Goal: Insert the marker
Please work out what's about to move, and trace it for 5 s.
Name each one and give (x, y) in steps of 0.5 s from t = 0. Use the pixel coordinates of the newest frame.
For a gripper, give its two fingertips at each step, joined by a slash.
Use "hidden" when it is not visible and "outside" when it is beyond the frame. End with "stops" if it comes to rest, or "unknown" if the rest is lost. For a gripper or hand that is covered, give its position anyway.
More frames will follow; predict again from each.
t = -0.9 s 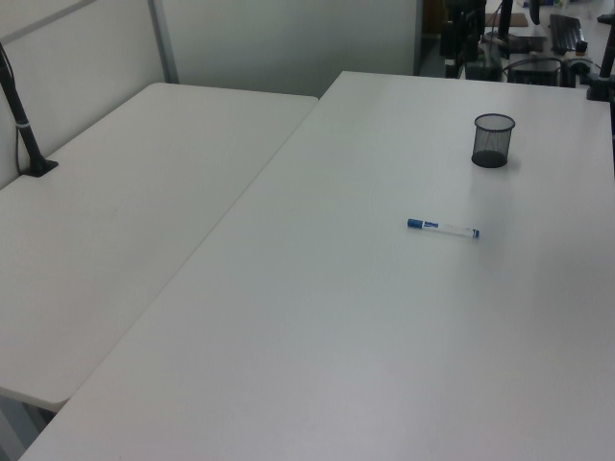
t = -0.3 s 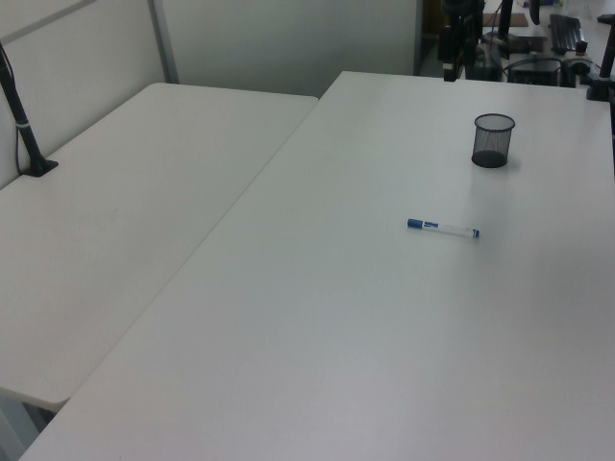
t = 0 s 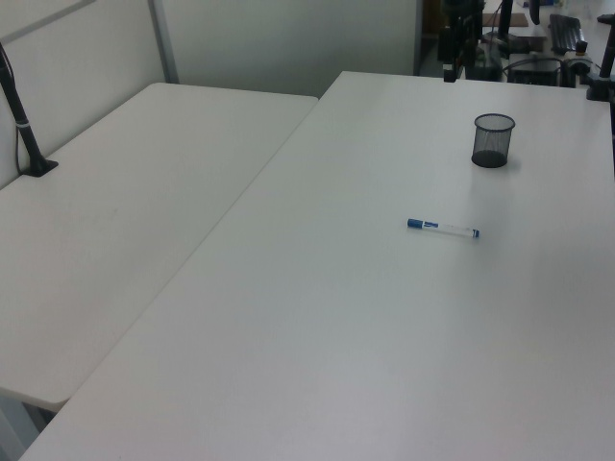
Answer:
blue and white marker: (443, 229) (443, 229) (443, 229) (443, 229) (443, 229) (443, 229) (442, 230) (435, 219) (436, 162) (452, 102) (462, 96)
gripper: (467, 68)/(450, 82) (465, 74)/(449, 89) (449, 102)/(435, 118) (431, 144)/(421, 161) (426, 189)/(421, 205) (425, 223)/(422, 237) (423, 228)/(421, 233) (420, 225)/(419, 230) (412, 152)/(410, 156) (439, 90)/(436, 93) (450, 85)/(447, 88)

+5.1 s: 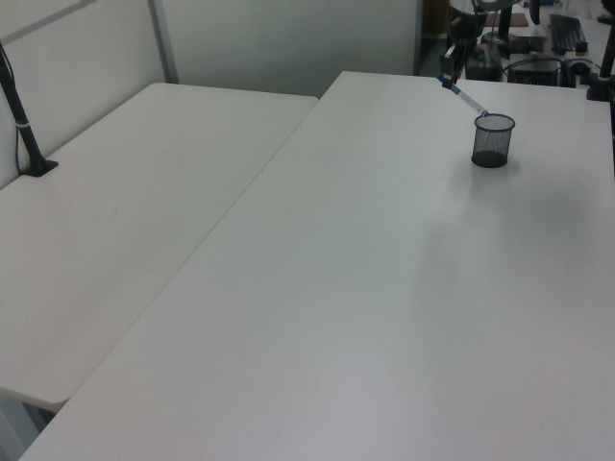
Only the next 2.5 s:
blue and white marker: (463, 96) (476, 98) (481, 109) (486, 129) (489, 134) (489, 134)
gripper: (450, 86)/(446, 88) (463, 87)/(460, 90) (469, 103)/(466, 106) (476, 103)/(467, 112) (477, 84)/(464, 98) (447, 85)/(434, 101)

